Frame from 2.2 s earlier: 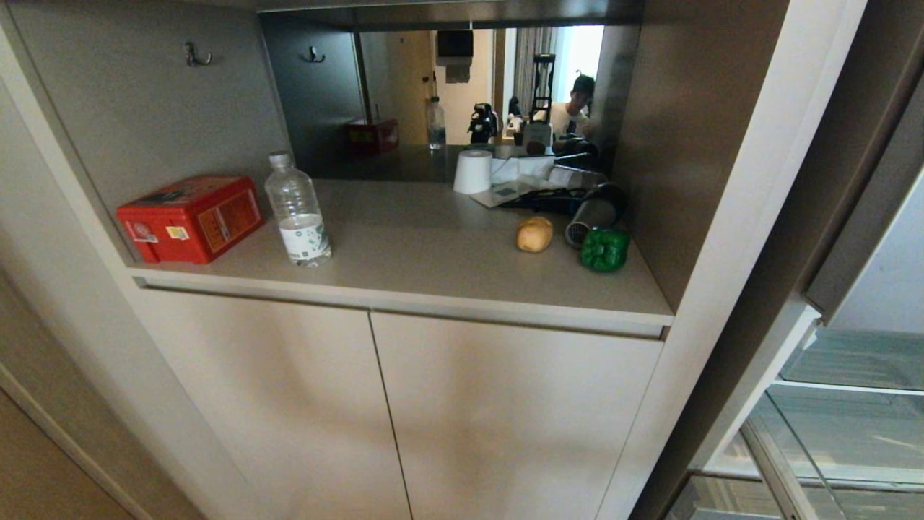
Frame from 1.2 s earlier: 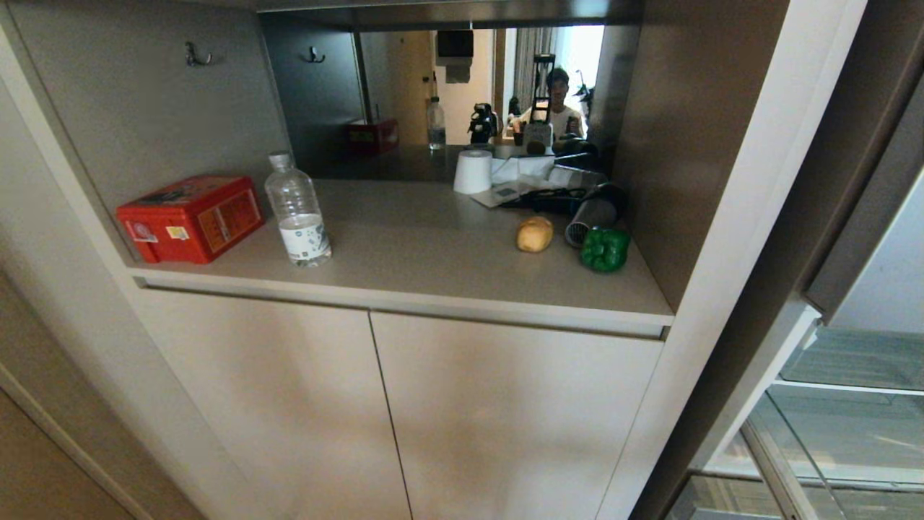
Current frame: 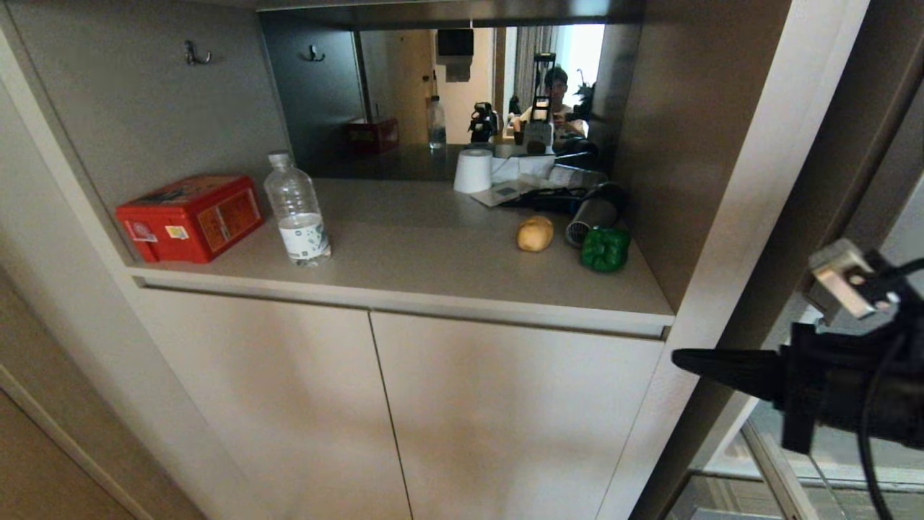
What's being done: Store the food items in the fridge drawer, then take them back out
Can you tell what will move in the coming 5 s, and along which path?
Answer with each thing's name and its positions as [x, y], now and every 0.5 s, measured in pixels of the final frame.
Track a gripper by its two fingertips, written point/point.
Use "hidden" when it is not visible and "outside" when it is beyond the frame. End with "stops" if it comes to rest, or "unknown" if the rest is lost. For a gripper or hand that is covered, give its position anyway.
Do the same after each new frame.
green bell pepper: [605, 250] [605, 250] hidden hidden hidden hidden hidden hidden hidden hidden [630, 282]
robot's right gripper: [681, 352]/[681, 351] [603, 262]/[605, 261] [580, 225]/[613, 221] [568, 216]/[624, 214] [583, 219]/[645, 219] [584, 230]/[647, 232] [585, 242]/[648, 245] [587, 247]/[651, 250] [597, 247]/[640, 250] [592, 236]/[640, 236] [592, 286]/[651, 279]

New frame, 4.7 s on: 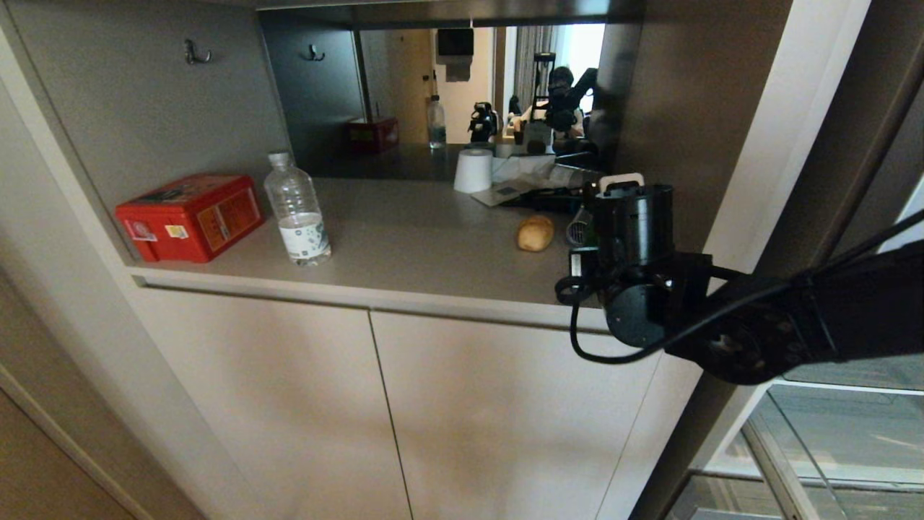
green bell pepper: hidden [693, 336] [829, 416] hidden hidden hidden hidden hidden [914, 496] [914, 488] hidden
robot's right gripper: [584, 247]/[636, 245] [636, 337]/[700, 325] [794, 440]/[872, 442] outside outside outside outside outside outside outside [876, 411]/[877, 411]

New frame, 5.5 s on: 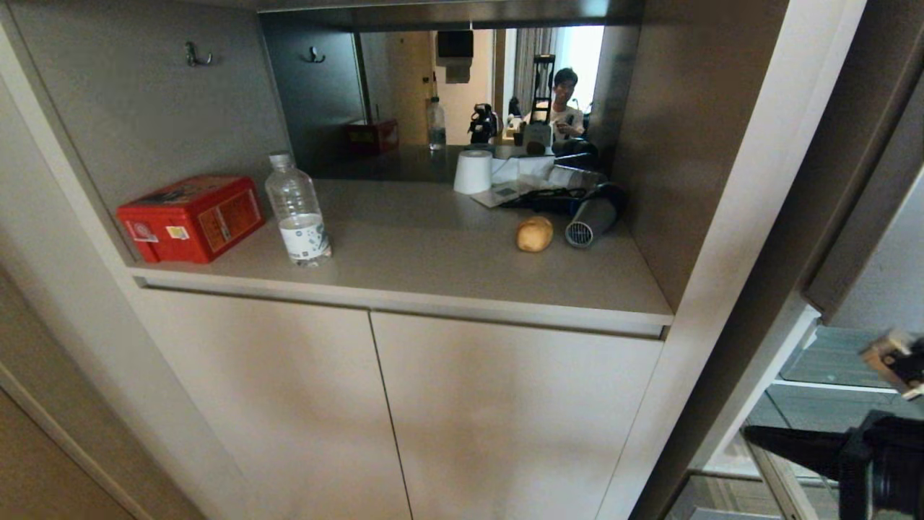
robot's right gripper: [750, 428]/[751, 427] [639, 371]/[640, 370] [565, 254]/[567, 254] [539, 215]/[541, 215] [544, 197]/[561, 199] [526, 195]/[569, 200] [519, 208]/[570, 212] [516, 221]/[568, 224] [516, 226]/[568, 229] [526, 228]/[557, 229] [531, 221]/[561, 223]

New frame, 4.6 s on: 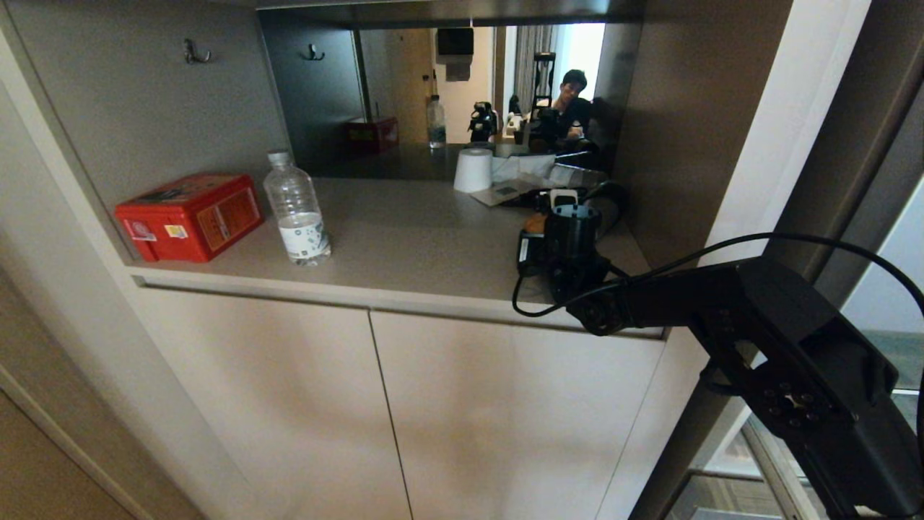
bread roll: [537, 233] [544, 227] [559, 244] [622, 265] [794, 387] [894, 459] [918, 451] [920, 446] [921, 463] [921, 472] hidden
robot's right gripper: [527, 227]/[557, 229] [532, 222]/[562, 224] [538, 240]/[571, 239] [598, 256]/[640, 257] [775, 385]/[818, 382] [917, 484]/outside outside [915, 429]/outside outside outside [920, 465]/outside

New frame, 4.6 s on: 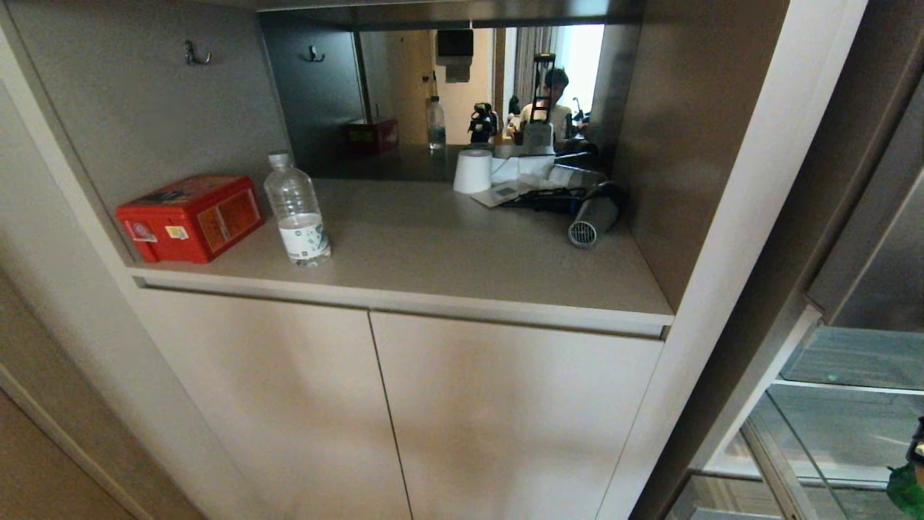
bread roll: [921, 474] hidden hidden hidden hidden hidden hidden hidden hidden [871, 517] [851, 516]
robot's right gripper: outside [918, 467]/outside outside outside outside outside outside outside outside outside outside

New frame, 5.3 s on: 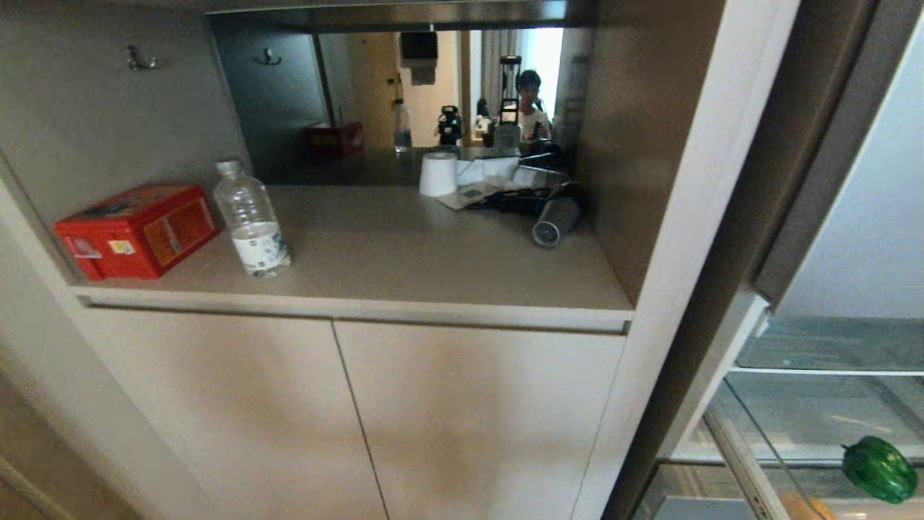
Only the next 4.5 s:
green bell pepper: [879, 469] [725, 396] [670, 379] [655, 374] [655, 374] [655, 374] [655, 374] [652, 370] [645, 364] [624, 344]
bread roll: [803, 514] [678, 461] [629, 444] [616, 439] [616, 439] [616, 439] [616, 439] [613, 434] [606, 425] [586, 399]
clear plastic fridge drawer: [840, 468] [755, 429] [697, 408] [681, 403] [681, 403] [681, 403] [681, 403] [678, 399] [671, 391] [650, 370]
robot's right gripper: outside outside outside outside outside [903, 491]/[904, 493] [860, 471]/[861, 473] [804, 453]/[805, 455] [769, 413]/[769, 414] [729, 380]/[730, 380]

